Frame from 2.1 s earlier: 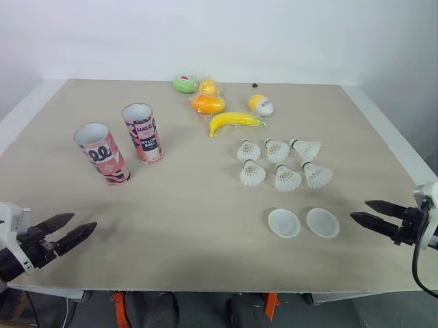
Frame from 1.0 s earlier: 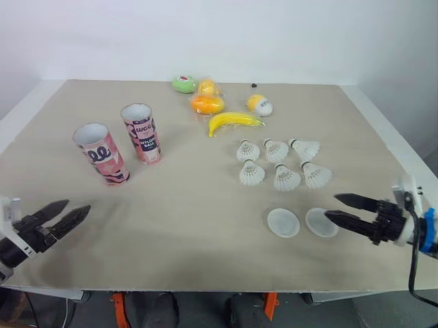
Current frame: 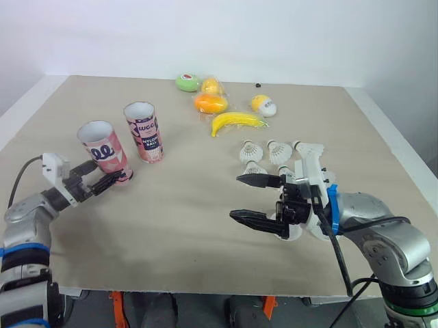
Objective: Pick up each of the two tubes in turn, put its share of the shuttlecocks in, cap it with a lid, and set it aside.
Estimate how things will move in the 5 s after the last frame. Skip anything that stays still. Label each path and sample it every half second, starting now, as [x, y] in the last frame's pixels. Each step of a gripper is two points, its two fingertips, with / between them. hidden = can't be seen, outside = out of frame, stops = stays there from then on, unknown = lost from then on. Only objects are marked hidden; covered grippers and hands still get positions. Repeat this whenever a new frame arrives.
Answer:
pink shuttlecock tube: [104, 152] [117, 161] [129, 170] [142, 179] [149, 192] [151, 195] [152, 196] [153, 196] [154, 195] [156, 193] [159, 192]
white shuttlecock: [255, 174] [255, 174] [255, 174] [255, 174] [253, 174] [257, 174] [260, 174] [246, 165] [218, 153] [185, 153] [164, 177]
white shuttlecock: [250, 152] [250, 152] [250, 152] [250, 152] [249, 152] [249, 152] [251, 153] [240, 150] [235, 148] [235, 147] hidden
white shuttlecock: [289, 179] [289, 179] [289, 179] [289, 179] [288, 179] [291, 179] [295, 179] [298, 179] [298, 179] [300, 181] [301, 182]
left gripper: [101, 161]/[124, 171] [118, 168]/[136, 182] [135, 176]/[147, 192] [152, 183]/[159, 203] [155, 196]/[155, 218] [156, 199]/[155, 222] [158, 200]/[157, 222] [158, 200]/[157, 222] [159, 199]/[158, 221] [162, 197]/[160, 220] [164, 196]/[162, 219]
right gripper: [236, 178]/[229, 214] [240, 175]/[229, 205] [243, 173]/[228, 196] [246, 171]/[228, 187] [250, 175]/[229, 187] [255, 177]/[234, 185] [253, 176]/[236, 181] [246, 172]/[242, 174] [223, 163]/[219, 166] [194, 157]/[194, 165] [176, 154]/[179, 174]

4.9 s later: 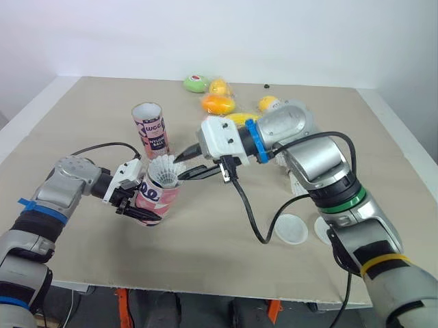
pink shuttlecock tube: [159, 192] [159, 192] [159, 193] [160, 193] [161, 194] [162, 194] [162, 194] [163, 195] [166, 195] [169, 194] [172, 194]
pink shuttlecock tube: [151, 132] [151, 132] [152, 132] [153, 132] [153, 132] [153, 132] [153, 132] [153, 132] [155, 132] [158, 132] [161, 131]
white shuttlecock: [165, 172] [160, 191] [159, 197] [159, 197] [160, 198] [161, 198] [161, 198] [162, 199] [164, 199] [166, 199] hidden
white shuttlecock: hidden hidden hidden [252, 149] [252, 146] [252, 146] [255, 147] [244, 140] [219, 140] [205, 158] [184, 179]
left gripper: [164, 196]/[162, 219] [164, 196]/[162, 219] [165, 197]/[163, 219] [166, 197]/[164, 219] [166, 198]/[165, 221] [168, 199]/[166, 221] [168, 199]/[166, 221] [169, 200]/[167, 222] [171, 200]/[169, 222] [174, 199]/[172, 222] [177, 199]/[173, 221]
right gripper: [173, 162]/[177, 178] [202, 140]/[196, 162] [237, 144]/[221, 155] [252, 145]/[235, 153] [257, 153]/[241, 162] [255, 152]/[238, 159] [252, 151]/[242, 155] [243, 145]/[238, 148] [223, 147]/[220, 150] [220, 150]/[220, 163] [219, 130]/[219, 164]

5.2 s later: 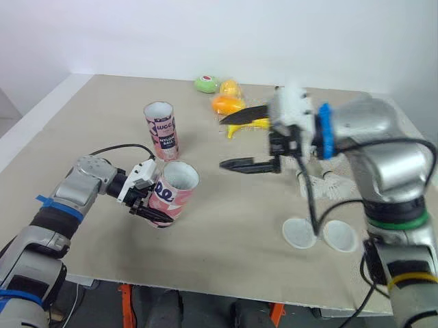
pink shuttlecock tube: [173, 193] [175, 195] [175, 195] [175, 195] [176, 195] [179, 194] [179, 193] [180, 194] [181, 194] stops
white shuttlecock: [310, 185] [307, 184] [306, 183] [300, 181] [277, 170] [221, 162] [204, 165] [200, 165] [189, 181] [193, 181] [189, 185]
left gripper: [178, 199]/[174, 221] [179, 201]/[173, 222] [179, 201]/[173, 222] [179, 201]/[174, 222] [180, 201]/[175, 222] [182, 200]/[177, 222] [183, 200]/[178, 221] [183, 200]/[178, 221] [185, 199]/[179, 221] stops
right gripper: [219, 122]/[219, 165] [311, 176]/[287, 196] [312, 189]/[289, 199] [306, 188]/[289, 193] [282, 179]/[273, 182] [228, 168]/[226, 173] [213, 168]/[213, 173] [203, 160]/[206, 177] [187, 162]/[194, 189] [192, 178]/[194, 182] [181, 185]/[184, 189]

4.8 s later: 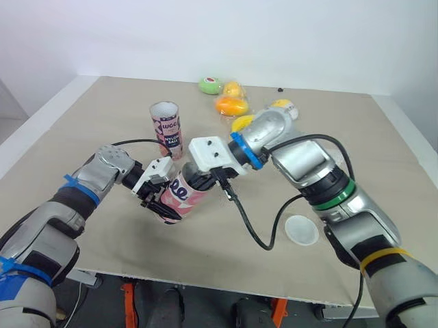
pink shuttlecock tube: [184, 193] [184, 191] [191, 189] [209, 192] [231, 204] [234, 202] [235, 204] [235, 204] [238, 204] [238, 204] [233, 204]
white shuttlecock: [190, 186] [189, 184] [195, 181] [212, 182] [233, 193] [235, 192] [237, 193] [237, 193] [241, 195] hidden hidden
round white plastic lid: [302, 230] [303, 230] [304, 233] [304, 236] [303, 232] [304, 233] [297, 236] [270, 174] [246, 184] [247, 191] [237, 189]
left gripper: [188, 198]/[182, 219] [188, 197]/[183, 218] [197, 195]/[193, 217] [217, 198]/[215, 221] [241, 209]/[240, 233] [244, 206]/[244, 230] [245, 207]/[245, 230] [244, 210]/[240, 234] [244, 212]/[239, 235] [245, 212]/[240, 235] [240, 211]/[237, 234]
right gripper: [183, 187]/[185, 191] [179, 181]/[182, 185] [211, 167]/[216, 183] [270, 167]/[280, 204] [293, 201]/[298, 229] [299, 218]/[300, 228] [292, 219]/[292, 223] [263, 152]/[264, 157] [236, 165]/[238, 170] [236, 174]/[239, 178] [226, 173]/[233, 187]

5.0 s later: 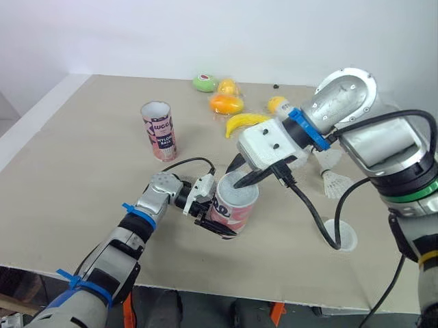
pink shuttlecock tube: [233, 204] [231, 204] [233, 205] [231, 204] [232, 204] [233, 202] [231, 203] [229, 206] [228, 205] [227, 201] [276, 166]
round white plastic lid: [237, 189] [236, 189] [237, 190] [234, 188] [236, 186] [237, 183] [234, 185] [231, 190] [230, 189] [229, 180] [288, 142]
left gripper: [240, 211]/[237, 234] [239, 210]/[235, 234] [240, 211]/[237, 234] [238, 210]/[235, 233] [240, 209]/[238, 233] [242, 203]/[240, 230] [226, 196]/[223, 226] [201, 193]/[198, 223] [190, 189]/[187, 223] [194, 184]/[192, 218] [226, 160]/[227, 195]
right gripper: [226, 173]/[233, 187] [214, 163]/[226, 189] [227, 175]/[229, 179] [224, 180]/[227, 184] [250, 152]/[252, 183] [265, 161]/[260, 197] [259, 186]/[250, 219] [246, 200]/[236, 234] [235, 196]/[224, 229] [228, 190]/[214, 220] [273, 160]/[258, 180]

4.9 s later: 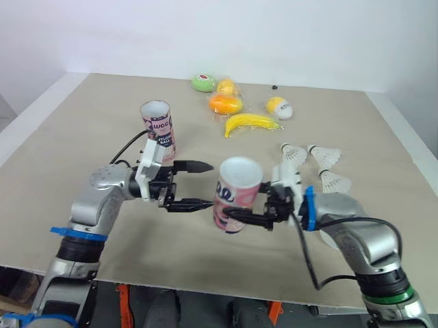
pink shuttlecock tube: [237, 194] [355, 144] [404, 171] [402, 169] [401, 167] [405, 170] [407, 175] stops
pink shuttlecock tube: [159, 131] [159, 130] [155, 131] [154, 132] [153, 132] [158, 131] [162, 129] [166, 126] [171, 124] stops
round white plastic lid: [241, 172] [378, 118] [428, 149] [425, 149] [423, 148] [426, 152] [430, 155] stops
left gripper: [214, 168]/[214, 204] [246, 151]/[250, 185] [256, 156]/[262, 187] [238, 163]/[246, 191] [219, 171]/[230, 196] [166, 177]/[185, 190] [159, 156]/[179, 167] [158, 145]/[178, 155] [163, 141]/[183, 149] [166, 136]/[188, 143] [166, 135]/[187, 141]
right gripper: [236, 187]/[222, 210] [350, 137]/[333, 150] [404, 163]/[385, 169] [383, 172]/[362, 181] [362, 180]/[339, 193] [288, 163]/[272, 191] [263, 159]/[244, 184] [257, 156]/[235, 178] [263, 152]/[239, 176] [266, 151]/[242, 173] [267, 149]/[242, 172]

